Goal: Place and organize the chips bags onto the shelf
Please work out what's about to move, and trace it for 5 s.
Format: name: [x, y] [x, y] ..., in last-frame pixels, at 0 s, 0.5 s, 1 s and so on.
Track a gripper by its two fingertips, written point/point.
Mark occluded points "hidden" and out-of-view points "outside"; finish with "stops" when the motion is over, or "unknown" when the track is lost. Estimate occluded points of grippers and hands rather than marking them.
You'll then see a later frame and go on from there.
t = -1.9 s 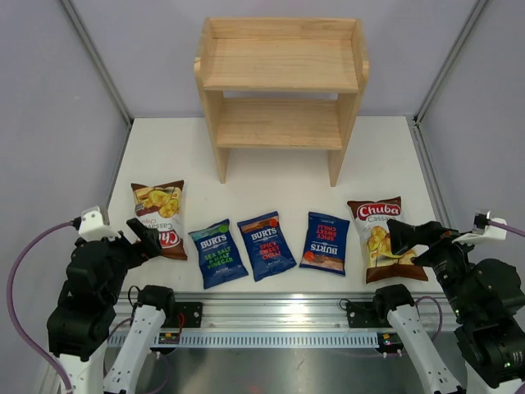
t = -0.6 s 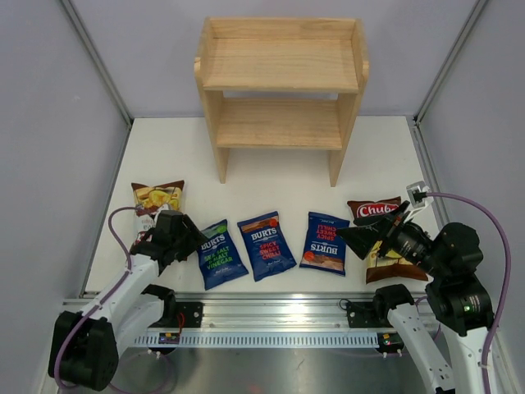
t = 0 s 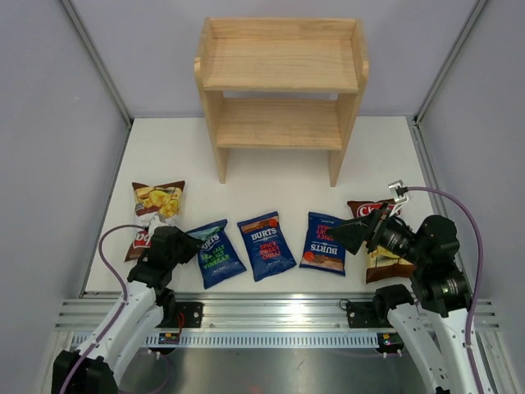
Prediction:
blue and green Burts sea salt and vinegar bag: [216, 253] [208, 231] [193, 177] [196, 166] [200, 157] [215, 162] [231, 159] [243, 166] [284, 109] [286, 70] [263, 59]
robot's left gripper: [199, 243]/[201, 241] [197, 216]/[197, 216] [174, 167]/[174, 167] [174, 144]/[174, 144] [183, 146]/[183, 146] [187, 155]/[187, 155] [198, 156]/[198, 156] [187, 168]/[187, 168] [164, 160]/[167, 158] [164, 199]/[171, 198] [161, 202]/[168, 200]
robot's right gripper: [327, 230]/[339, 223] [310, 230]/[315, 232] [244, 245]/[251, 233] [207, 207]/[219, 187] [201, 183]/[209, 174] [221, 189]/[224, 185] [241, 183]/[244, 180] [257, 190]/[260, 188] [293, 141]/[296, 141] [286, 85]/[288, 89] [252, 54]/[254, 60]

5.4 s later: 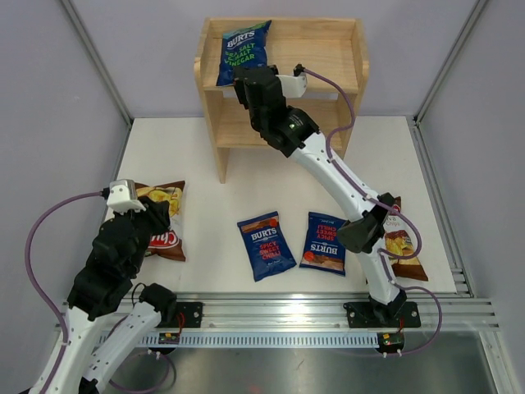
blue and green Burts sea salt and vinegar bag: [244, 54] [234, 57] [236, 59] [238, 60] [237, 59] stops
robot's left gripper: [160, 202]/[167, 201] [160, 202]/[167, 201] [160, 202]/[167, 201] [159, 204]/[166, 203] [159, 205]/[166, 203] [159, 205]/[165, 204] [159, 205]/[165, 204] [153, 207]/[167, 203] [146, 209]/[177, 201] [209, 230]/[231, 223] [227, 242]/[249, 234]
robot's right gripper: [237, 68]/[239, 74] [223, 64]/[227, 75] [218, 56]/[231, 75] [222, 59]/[238, 80] [224, 74]/[231, 83] [217, 73]/[221, 78] [213, 67]/[224, 81] [219, 78]/[239, 101] [265, 121]/[287, 135] [314, 218]/[333, 214] [325, 253]/[340, 245]

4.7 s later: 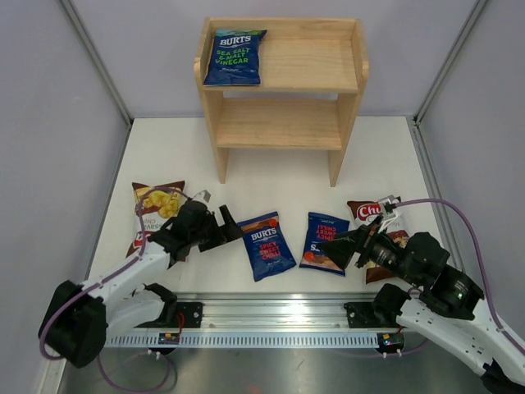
blue Burts spicy sweet chilli bag: [266, 245] [266, 245] [266, 247] [264, 247] [249, 233] [241, 218] [243, 184] [253, 169] [269, 176] [261, 174] [258, 176]
robot's left gripper: [222, 241]/[243, 233] [232, 236]/[253, 228] [245, 231]/[253, 227] [242, 234]/[242, 234] [230, 215]/[230, 215] [228, 203]/[228, 203] [221, 165]/[221, 165] [228, 147]/[228, 147] [243, 154]/[243, 154] [227, 157]/[227, 157] [220, 164]/[220, 164]
robot's right gripper: [318, 243]/[334, 235] [325, 253]/[341, 247] [322, 253]/[339, 249] [317, 253]/[332, 250] [298, 256]/[313, 254] [294, 254]/[307, 248] [278, 252]/[290, 241] [249, 229]/[258, 208] [252, 207]/[264, 187] [265, 202]/[268, 194] [274, 210]/[276, 205]

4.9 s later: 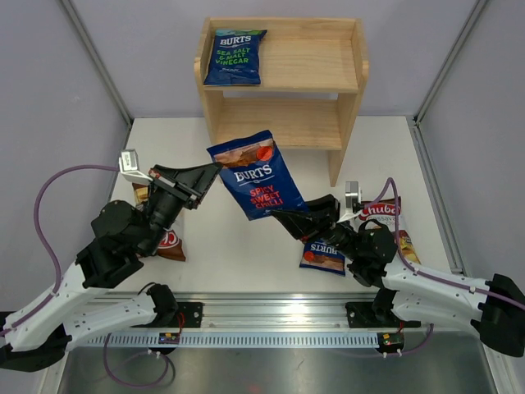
blue Burts spicy sweet chilli bag: [258, 176] [262, 180] [298, 98] [308, 47] [300, 47] [292, 49] [289, 52] [293, 58] [290, 57] stops
robot's left gripper: [219, 162]/[219, 162] [212, 172]/[221, 160] [161, 200]/[187, 191] [161, 217]/[194, 220] [164, 221]/[197, 225] [159, 222]/[190, 224] [157, 222]/[188, 224] stops
robot's right gripper: [273, 208]/[275, 204] [280, 214]/[281, 210] [294, 165]/[297, 163] [307, 69]/[309, 72] [292, 67]/[295, 70] [292, 65]/[294, 69] [286, 64]/[290, 71] [285, 52]/[302, 78] [286, 59]/[302, 75] [279, 61]/[295, 75] [283, 59]/[311, 76]

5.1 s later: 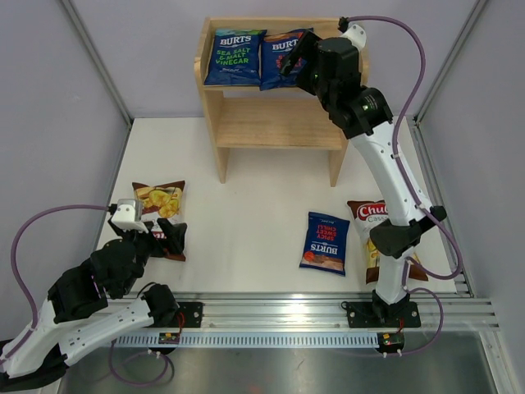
blue Burts spicy sweet chilli bag: [325, 243] [325, 243] [325, 243] [325, 243] [325, 243] [325, 243] [322, 238] [281, 242] [259, 202] [258, 163] [267, 157]
robot's left gripper: [153, 222]/[185, 223] [153, 222]/[185, 223] [167, 221]/[198, 225] [258, 228]/[284, 236] [302, 212]/[327, 219] [302, 220]/[322, 224] [313, 220]/[316, 220] [267, 224]/[267, 224] [233, 189]/[233, 189] [230, 152]/[230, 152] [235, 152]/[235, 152]
robot's right gripper: [285, 60]/[313, 76] [293, 68]/[325, 79] [311, 121]/[342, 122] [344, 226]/[366, 220] [350, 251]/[370, 244] [351, 258]/[369, 250] [350, 260]/[367, 252] [337, 257]/[353, 251] [307, 240]/[315, 238] [288, 224]/[288, 211] [286, 193]/[293, 179]

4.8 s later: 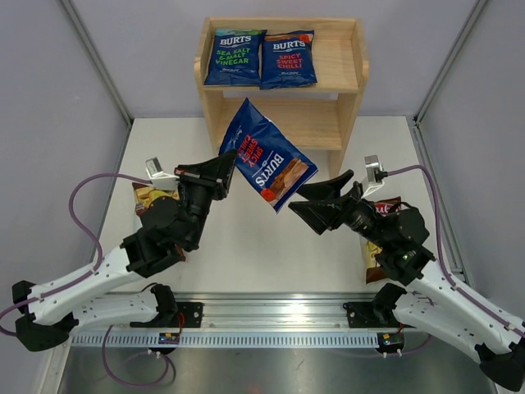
blue Burts spicy sweet chilli bag: [266, 156] [269, 159] [273, 161] [283, 145] [306, 101] [320, 56] [323, 52] [329, 50] [332, 51] [330, 55] [329, 56]
robot's left gripper: [234, 150]/[234, 150] [239, 155]/[239, 155] [242, 157]/[242, 157] [238, 164]/[238, 156] [182, 185]/[192, 166] [176, 204]/[211, 205] [164, 217]/[197, 221] stops
robot's right gripper: [290, 202]/[295, 186] [282, 190]/[289, 177] [287, 179]/[292, 173] [290, 176]/[290, 175] [309, 158]/[309, 158] [331, 68]/[331, 68] [321, 55]/[321, 55] [335, 51]/[335, 51] [334, 56]/[334, 56] [331, 66]/[331, 70] [334, 60]/[336, 77]

